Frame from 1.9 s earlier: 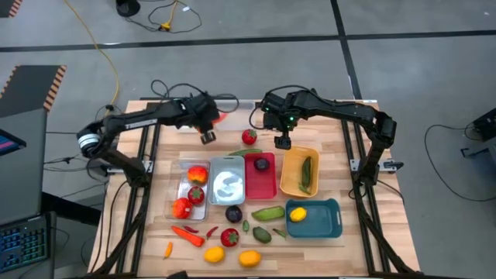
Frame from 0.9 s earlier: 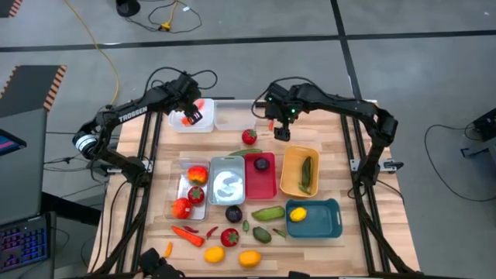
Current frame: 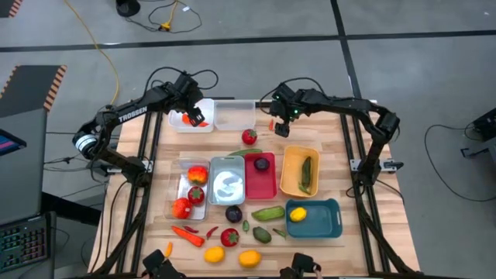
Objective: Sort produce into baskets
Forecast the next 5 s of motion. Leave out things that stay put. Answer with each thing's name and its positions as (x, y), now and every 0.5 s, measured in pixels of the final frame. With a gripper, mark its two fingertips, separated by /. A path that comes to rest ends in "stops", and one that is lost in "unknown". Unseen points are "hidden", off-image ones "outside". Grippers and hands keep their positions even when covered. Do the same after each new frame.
robot's left gripper: (193, 103)/(198, 111) (193, 103)/(198, 111) (193, 104)/(199, 111) (193, 103)/(199, 111) (193, 103)/(199, 111) (194, 104)/(200, 111) (194, 106)/(200, 113) (203, 107)/(207, 116) (213, 113)/(216, 123) (216, 117)/(218, 127) (217, 119)/(219, 129)
robot's right gripper: (276, 127)/(280, 114) (278, 130)/(282, 119) (277, 134)/(280, 124) (280, 132)/(282, 126) (281, 129)/(281, 127) (276, 131)/(276, 129) (285, 150)/(285, 148) (293, 160)/(294, 158) (293, 162)/(294, 156) (293, 162)/(294, 152) (275, 139)/(277, 130)

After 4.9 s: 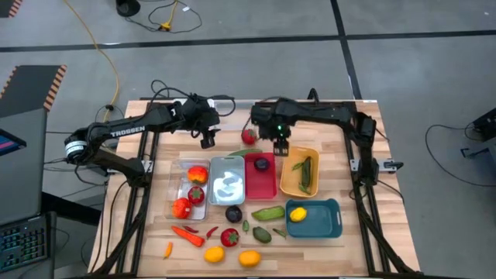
robot's left gripper: (217, 119)/(219, 129) (217, 118)/(219, 128) (217, 118)/(219, 128) (217, 118)/(219, 128) (217, 118)/(219, 128) (217, 118)/(219, 128) (217, 118)/(219, 128) (217, 118)/(219, 129) (217, 118)/(219, 129) (222, 126)/(223, 137) (233, 127)/(236, 137)
robot's right gripper: (281, 146)/(282, 136) (272, 122)/(278, 116) (268, 122)/(275, 117) (269, 126)/(276, 121) (267, 130)/(273, 125) (270, 130)/(272, 128) (274, 128)/(275, 127) (275, 139)/(275, 137) (294, 157)/(294, 156) (310, 172)/(310, 170) (309, 174)/(311, 167)

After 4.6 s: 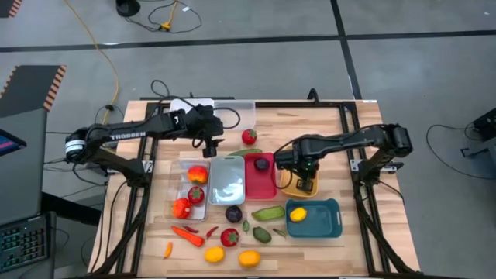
robot's left gripper: (223, 128)/(224, 139) (234, 125)/(238, 136) (245, 126)/(251, 134) (252, 131)/(259, 136) (253, 130)/(259, 136) (253, 130)/(259, 136) (253, 130)/(259, 136) (252, 130)/(259, 136) (244, 123)/(254, 125) (242, 111)/(254, 113) (229, 122)/(242, 123)
robot's right gripper: (310, 172)/(311, 170) (309, 175)/(311, 167) (294, 169)/(296, 160) (265, 150)/(266, 139) (266, 152)/(267, 142) (277, 156)/(279, 147) stops

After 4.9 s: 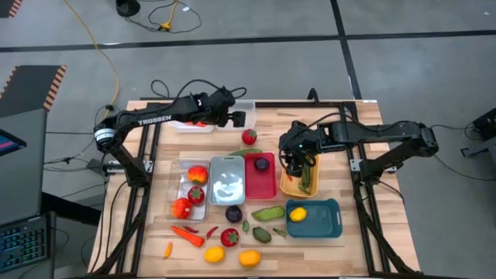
red tomato: (249, 137) (251, 137) (254, 136) (255, 136) (255, 137) (255, 137) (257, 134) (259, 130) stops
robot's left gripper: (228, 120)/(241, 121) (234, 127)/(247, 128) (243, 138)/(255, 139) (244, 135)/(256, 135) (247, 134)/(258, 135) (248, 136)/(260, 138) (250, 138)/(262, 140) (253, 136)/(264, 139) (248, 141)/(259, 144) (253, 137)/(264, 140) (252, 126)/(265, 130)

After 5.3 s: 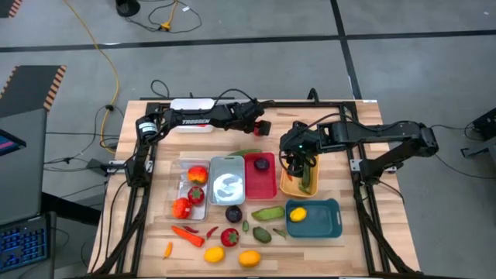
red tomato: (260, 129) (260, 129) (260, 129) (260, 129) (260, 129) (260, 129) (263, 129) (272, 127) (274, 128) (264, 134) (265, 132)
robot's left gripper: (252, 126)/(264, 129) (250, 129)/(263, 130) (252, 126)/(264, 126) (251, 125)/(264, 125) (252, 126)/(264, 126) (252, 127)/(265, 126) (251, 126)/(264, 125) (256, 129)/(268, 127) (261, 130)/(273, 133) (270, 120)/(278, 132) (263, 121)/(267, 135)
robot's right gripper: (281, 157)/(282, 148) (281, 157)/(282, 148) (281, 157)/(282, 148) (281, 157)/(282, 148) (281, 157)/(282, 148) (281, 157)/(282, 148) (281, 157)/(282, 148) (282, 158)/(283, 148) (286, 149)/(288, 140) (291, 137)/(294, 128) (292, 138)/(295, 129)

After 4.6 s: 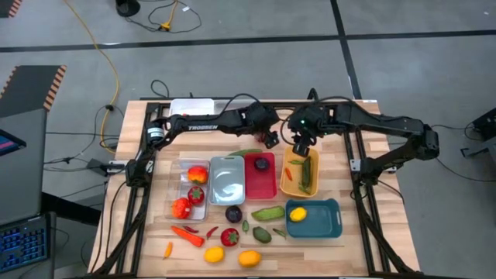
red tomato: (262, 135) (266, 132) (269, 129) (269, 129) (268, 130) (267, 130) (267, 130) (267, 130) (267, 129) (264, 122) (236, 140)
robot's left gripper: (269, 118)/(276, 131) (263, 122)/(266, 135) (265, 122)/(266, 136) (272, 120)/(272, 134) (266, 122)/(268, 135) (267, 122)/(268, 135) (267, 121)/(269, 135) (266, 124)/(268, 137) (267, 123)/(268, 134) (261, 118)/(262, 130) (236, 129)/(239, 141)

